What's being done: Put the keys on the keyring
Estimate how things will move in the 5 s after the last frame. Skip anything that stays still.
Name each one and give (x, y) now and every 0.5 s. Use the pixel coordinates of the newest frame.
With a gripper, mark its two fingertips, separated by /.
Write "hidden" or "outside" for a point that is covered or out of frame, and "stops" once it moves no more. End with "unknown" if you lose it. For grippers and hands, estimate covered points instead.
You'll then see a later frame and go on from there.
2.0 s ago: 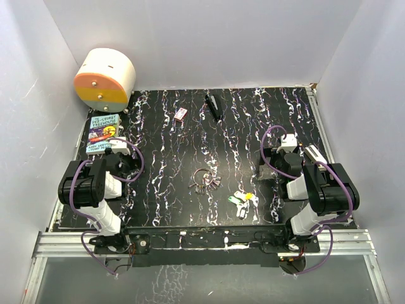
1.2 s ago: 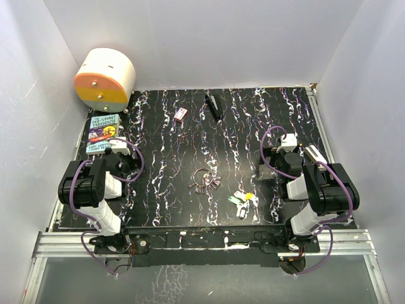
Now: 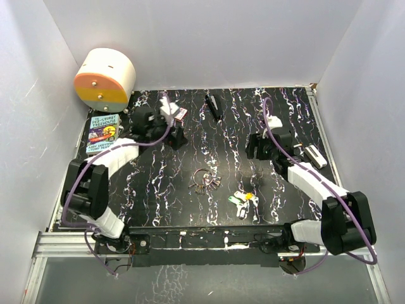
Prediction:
robot's left gripper: (176, 130)/(189, 141) (211, 152)/(222, 165) (225, 176)/(234, 186) (224, 161)/(231, 172) (212, 168)/(220, 181) (225, 168)/(230, 179) (227, 179)/(232, 189) (234, 186)/(238, 196) (235, 186)/(240, 196) stops
robot's right gripper: (247, 149)/(262, 148) (257, 150)/(271, 154) (261, 150)/(273, 153) (265, 152)/(276, 156) (266, 149)/(276, 153) (271, 147)/(280, 152) (271, 150)/(280, 154) (270, 152)/(279, 157) (269, 154)/(278, 158) stops

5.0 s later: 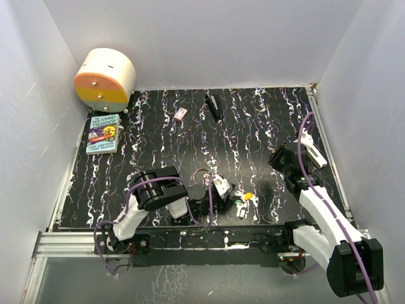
key with yellow tag: (240, 196) (242, 193) (241, 190) (238, 188) (232, 173) (226, 177) (230, 188) (232, 191) (232, 191) (232, 191) hidden
robot's left gripper: (236, 186)/(242, 196) (238, 187)/(240, 192) (238, 188)/(239, 189) (234, 182)/(235, 183) (232, 164)/(233, 165) (226, 167)/(227, 168) (230, 185)/(231, 186) (232, 185)/(233, 188) (233, 182)/(237, 188) (235, 190)/(237, 195) (239, 190)/(240, 192)

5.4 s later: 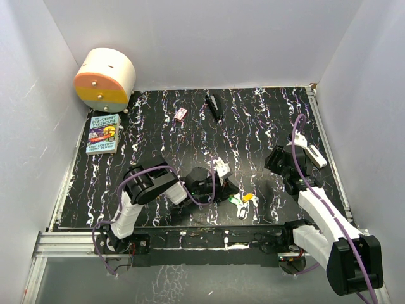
key with yellow tag: hidden (231, 192) (231, 192) (230, 192) (230, 192) (230, 192) (229, 190) (228, 183) (220, 171) (203, 146) (166, 122)
robot's left gripper: (239, 190)/(239, 191) (236, 186)/(237, 187) (235, 186)/(236, 187) (233, 187)/(234, 190) (233, 188)/(233, 190) (233, 189)/(234, 190) (234, 187)/(234, 188) (232, 176)/(233, 177) (229, 172)/(229, 172) (206, 142)/(207, 141) (166, 115)/(166, 114)
robot's right gripper: (267, 159)/(274, 162) (267, 160)/(274, 163) (267, 160)/(274, 163) (266, 160)/(275, 163) (267, 159)/(275, 162) (267, 158)/(276, 161) (268, 158)/(276, 161) (267, 159)/(274, 161) (264, 159)/(271, 161) (245, 161)/(254, 161) (224, 170)/(229, 170)

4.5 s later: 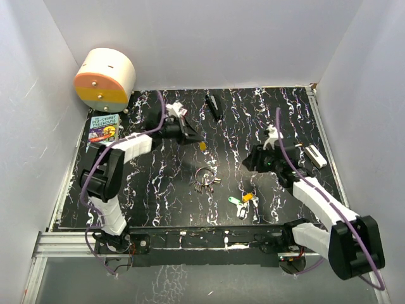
key with yellow tag: (202, 145) (164, 121) (158, 122) (156, 124) (156, 124) (154, 124) (153, 123) (150, 123) (146, 122) (141, 124) (139, 126)
robot's left gripper: (204, 139)/(205, 139) (165, 114)/(165, 113) (157, 115)/(158, 114) (155, 117)/(156, 116) (154, 117)/(155, 116) (153, 117)/(153, 116) (152, 116)/(152, 116) (149, 117)/(149, 116) (144, 115)/(144, 115) (139, 116)/(139, 116) (137, 118)/(137, 117)
robot's right gripper: (243, 162)/(252, 161) (223, 170)/(228, 170) (215, 173)/(222, 175) (215, 174)/(222, 176) (217, 177)/(223, 180) (219, 178)/(221, 179) (218, 171)/(219, 171) (207, 149)/(210, 149) (196, 169)/(204, 168) (197, 173)/(201, 168) (190, 176)/(194, 171)

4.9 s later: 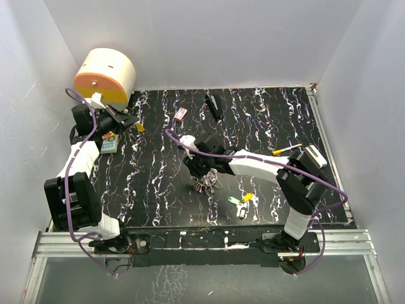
large metal keyring with clips: (206, 181) (206, 181) (207, 182) (207, 186) (207, 189) (205, 181) stops
robot's right gripper: (191, 174)/(195, 169) (189, 182)/(192, 177) (190, 184)/(193, 178) (191, 185)/(192, 182) (193, 179)/(194, 178) (191, 166)/(195, 163) (191, 167)/(198, 162) (194, 163)/(201, 159) (192, 171)/(198, 166) (191, 170)/(197, 165) (189, 164)/(195, 160)

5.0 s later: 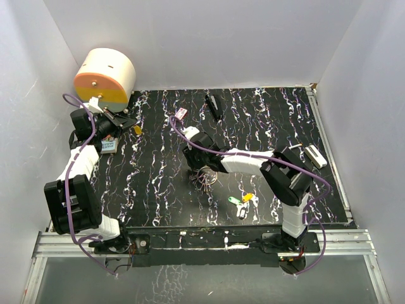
key with yellow tag: (137, 129) (137, 129) (138, 129) (138, 129) (138, 129) (141, 118) (154, 106) (158, 108) (172, 116) (191, 130) (194, 137)
large metal keyring with clips: (204, 178) (205, 178) (205, 178) (205, 178) (205, 178) (210, 183) (207, 165) (176, 149) (184, 142) (202, 152) (210, 163)
robot's left gripper: (135, 121)/(135, 120) (135, 121)/(135, 120) (135, 122)/(136, 121) (135, 122)/(136, 121) (135, 122)/(136, 121) (140, 113)/(140, 112) (154, 98)/(154, 97) (157, 100)/(157, 99) (174, 110)/(175, 109) (193, 119)/(193, 119) (197, 128)/(197, 127)
robot's right gripper: (189, 164)/(195, 160) (191, 167)/(197, 163) (193, 168)/(199, 164) (197, 169)/(201, 167) (199, 169)/(200, 168) (203, 171)/(205, 170) (207, 149)/(208, 148) (180, 135)/(182, 134) (175, 126)/(177, 126) (205, 128)/(206, 127) (210, 146)/(211, 145)

